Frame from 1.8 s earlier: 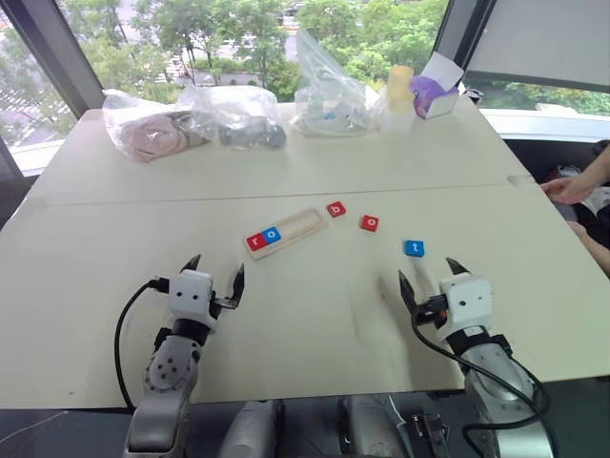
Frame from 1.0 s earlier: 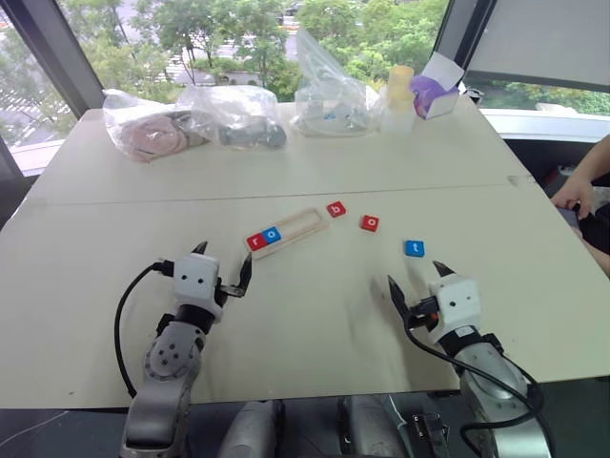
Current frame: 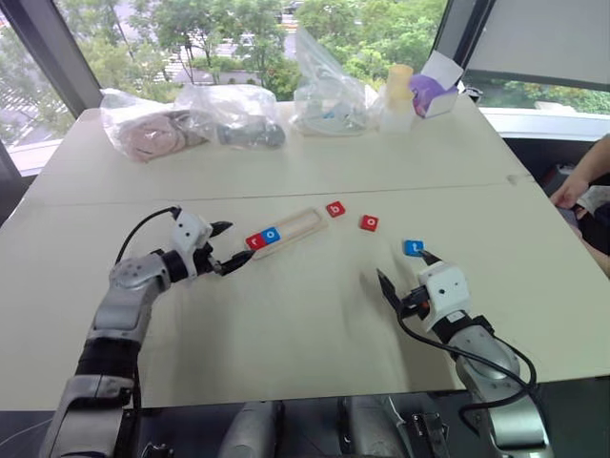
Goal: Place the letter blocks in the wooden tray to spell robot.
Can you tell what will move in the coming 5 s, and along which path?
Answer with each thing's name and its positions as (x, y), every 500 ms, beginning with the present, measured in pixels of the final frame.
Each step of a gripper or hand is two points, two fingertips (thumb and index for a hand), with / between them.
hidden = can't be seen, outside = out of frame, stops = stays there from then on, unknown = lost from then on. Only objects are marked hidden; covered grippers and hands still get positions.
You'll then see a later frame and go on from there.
wooden tray: (286, 233) (286, 233) (286, 233) (287, 233) (292, 238) (315, 269) (334, 297) (334, 303) stops
red letter r block: (256, 241) (256, 241) (256, 241) (257, 242) (261, 246) (282, 270) (297, 295) (296, 301) stops
blue letter o block: (272, 235) (272, 235) (272, 235) (272, 235) (277, 240) (299, 268) (316, 294) (316, 300) stops
left gripper: (234, 223)/(255, 251) (238, 226)/(256, 254) (246, 230)/(262, 258) (252, 231)/(267, 259) (258, 234)/(272, 260) (282, 258)/(289, 289) (299, 281)/(303, 317) (298, 284)/(302, 325) (272, 289)/(277, 331) (249, 280)/(259, 320) (250, 269)/(266, 306)
right gripper: (376, 268)/(419, 250) (376, 270)/(419, 253) (376, 271)/(419, 254) (377, 272)/(420, 255) (377, 273)/(420, 255) (377, 270)/(420, 253) (376, 269)/(420, 252) (375, 267)/(420, 250) (372, 262)/(415, 244) (347, 241)/(385, 224) (321, 217)/(355, 201)

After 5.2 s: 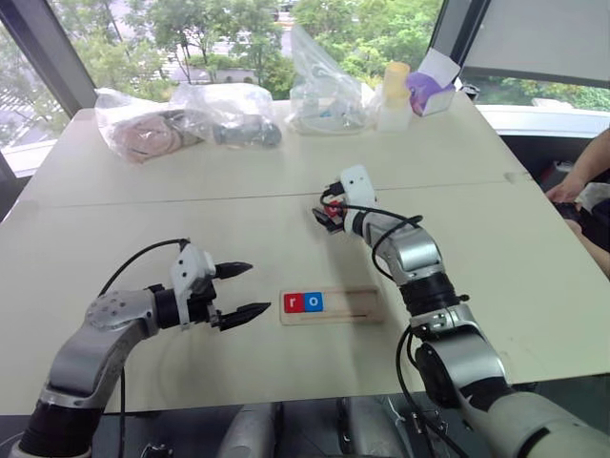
red letter b block: (332, 209) (353, 220) (374, 231) (407, 266) (423, 290) (423, 290) (423, 290) (395, 291) (361, 293) (343, 300) (338, 300)
left gripper: (254, 266)/(272, 303) (256, 268)/(275, 304) (259, 269)/(278, 305) (265, 267)/(282, 304) (270, 263)/(285, 301) (271, 259)/(287, 298) (271, 262)/(287, 302) (271, 267)/(286, 307) (271, 273)/(285, 314) (270, 281)/(282, 323) (269, 279)/(283, 323)
right gripper: (313, 209)/(347, 194) (337, 221)/(362, 208) (361, 233)/(377, 223) (389, 267)/(413, 251) (399, 292)/(432, 265) (420, 305)/(428, 269) (419, 304)/(424, 266) (391, 305)/(395, 273) (360, 304)/(364, 281) (343, 311)/(347, 288) (339, 311)/(342, 288)
human hand: (558, 201)/(547, 197) (562, 203)/(552, 198) (567, 205)/(557, 200) (562, 204)/(551, 199) (567, 208)/(554, 201) (569, 209)/(554, 201) (567, 207)/(551, 200) (570, 210)/(552, 201) stops

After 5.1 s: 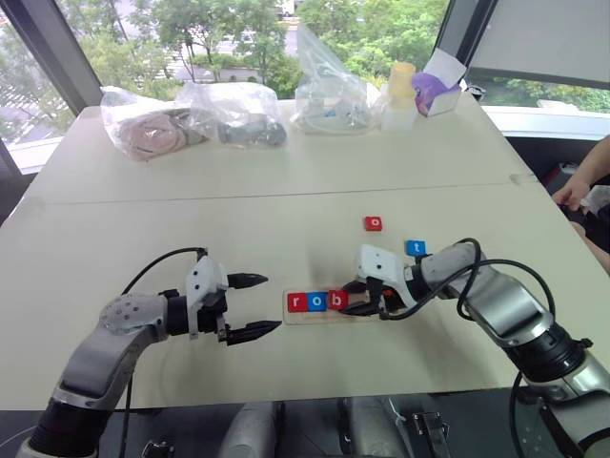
red letter o block: (373, 223) (373, 223) (372, 223) (370, 223) (384, 236) (414, 258) (418, 271) (421, 283) (419, 287) (411, 284) (368, 294)
left gripper: (269, 279)/(283, 323) (269, 277)/(284, 320) (271, 274)/(286, 317) (275, 273)/(290, 314) (279, 272)/(294, 313) (283, 273)/(298, 316) (287, 272)/(302, 315) (291, 270)/(305, 313) stops
right gripper: (338, 311)/(341, 288) (341, 273)/(354, 247) (345, 233)/(369, 205) (348, 227)/(377, 212) (371, 237)/(391, 230) (403, 260)/(421, 250) (409, 279)/(418, 255) (415, 297)/(415, 260) (415, 302)/(410, 266) (410, 296)/(407, 275) (365, 305)/(366, 282)
human hand: (574, 210)/(554, 201) (570, 207)/(555, 200) (567, 204)/(555, 199) (559, 204)/(550, 198) (559, 203)/(550, 198) (564, 203)/(550, 198) (571, 208)/(553, 199) (578, 213)/(555, 201) (576, 211)/(555, 201) (564, 203)/(552, 198) (573, 213)/(556, 202)

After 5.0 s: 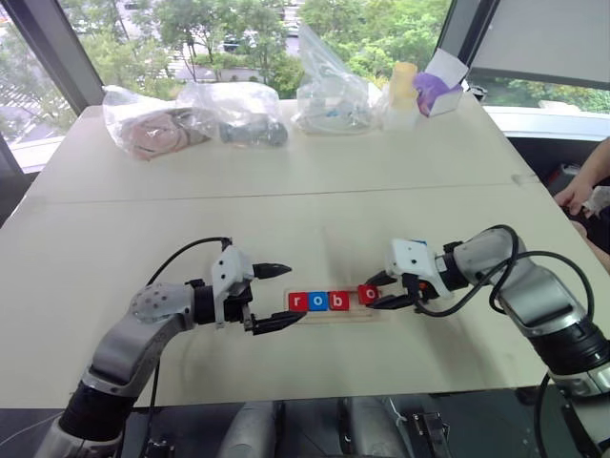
red letter o block: (368, 294) (361, 299) (359, 304) (357, 296) stops
blue letter t block: (416, 248) (416, 248) (416, 248) (416, 248) hidden (416, 248) (416, 248) (420, 253) (423, 285) stops
right gripper: (365, 305)/(366, 282) (359, 314)/(357, 282) (357, 322)/(353, 280) (350, 306)/(351, 264) (361, 302)/(357, 258) (397, 239)/(426, 216) (400, 252)/(429, 237) (409, 254)/(429, 248) (408, 285)/(431, 274) (403, 294)/(426, 261) (420, 299)/(421, 260)
human hand: (573, 213)/(556, 202) (565, 204)/(553, 199) stops

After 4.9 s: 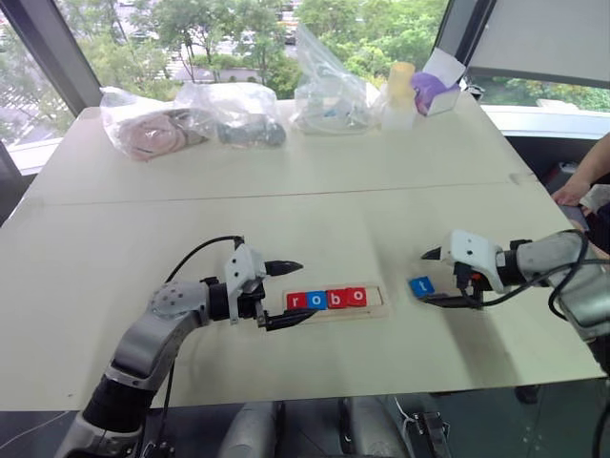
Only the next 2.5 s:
blue letter t block: (421, 286) (421, 286) (400, 284) (385, 289) (377, 292) (368, 295)
right gripper: (419, 300)/(420, 258) (420, 298)/(422, 267) (401, 296)/(401, 271) (386, 301)/(386, 279) (378, 303)/(377, 281) (369, 306)/(369, 283)

